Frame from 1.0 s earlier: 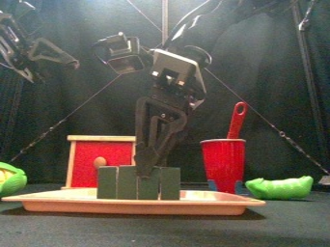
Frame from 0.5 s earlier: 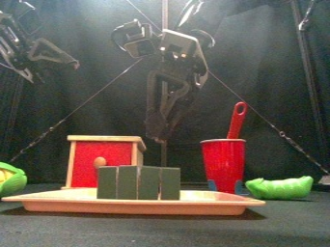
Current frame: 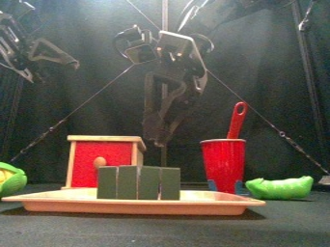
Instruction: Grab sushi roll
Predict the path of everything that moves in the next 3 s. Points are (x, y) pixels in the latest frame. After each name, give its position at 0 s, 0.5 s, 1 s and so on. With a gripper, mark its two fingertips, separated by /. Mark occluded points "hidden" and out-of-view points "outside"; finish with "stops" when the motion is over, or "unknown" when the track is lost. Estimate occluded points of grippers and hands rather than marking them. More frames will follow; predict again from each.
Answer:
right gripper: (150, 140)/(160, 146) (141, 155)/(152, 160) (138, 169)/(149, 170) (139, 190)/(149, 185) (138, 192)/(147, 186) (138, 192)/(147, 187) (139, 192)/(145, 188)

